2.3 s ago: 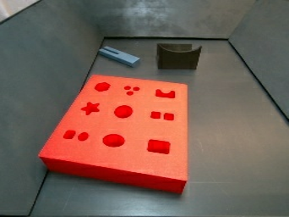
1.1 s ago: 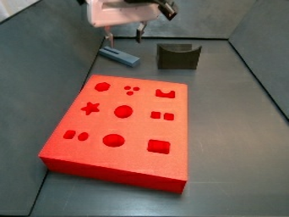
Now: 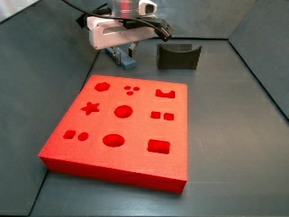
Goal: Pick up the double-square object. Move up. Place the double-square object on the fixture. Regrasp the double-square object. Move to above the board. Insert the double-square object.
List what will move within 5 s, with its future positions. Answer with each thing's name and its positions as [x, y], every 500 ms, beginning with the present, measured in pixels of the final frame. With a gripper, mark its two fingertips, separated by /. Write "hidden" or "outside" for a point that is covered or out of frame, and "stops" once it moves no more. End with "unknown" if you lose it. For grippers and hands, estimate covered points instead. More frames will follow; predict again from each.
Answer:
blue double-square peg: [121, 57] [120, 57] [119, 57] [118, 48] [117, 36] [116, 18] [118, 3] [131, 0] [145, 0] [158, 1] [168, 4]
gripper: [132, 60]/[119, 64] [129, 61]/[120, 64] [128, 61]/[119, 64] [128, 52]/[118, 55] [128, 41]/[118, 43] [128, 24]/[117, 26] [127, 4]/[115, 5] outside/[127, 1] outside outside [179, 5]/[165, 6]

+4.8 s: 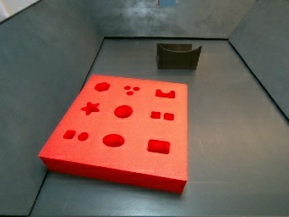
blue double-square peg: [166, 2] [170, 8] [175, 14] [179, 19] [178, 37] [179, 41] [180, 49] stops
gripper: [174, 4]/[160, 5] [185, 5]/[171, 7] [192, 6]/[177, 6] [188, 19]/[175, 19] [188, 37]/[175, 37] [189, 38]/[176, 38] [199, 31]/[170, 30] [204, 8]/[173, 7] outside outside outside

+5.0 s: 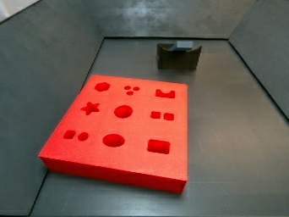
blue double-square peg: [180, 49] [180, 49] [180, 49] [180, 49] [180, 49] [180, 49] [180, 49] hidden [186, 31] [193, 11] [194, 0]
gripper: outside outside outside outside outside [201, 20]/[170, 18] [197, 40]/[169, 40] [188, 51]/[176, 51] [196, 36]/[182, 36] [203, 11]/[187, 10] outside

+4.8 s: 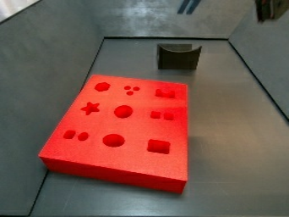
blue double-square peg: [194, 0] hidden hidden [140, 0] [154, 6] [168, 12] [172, 36] [169, 59] [164, 71] [164, 76] [169, 79]
gripper: outside outside outside outside outside outside [190, 26]/[164, 25] [184, 55]/[159, 53] [176, 70]/[151, 68] [178, 71]/[154, 70] [183, 76]/[159, 74]

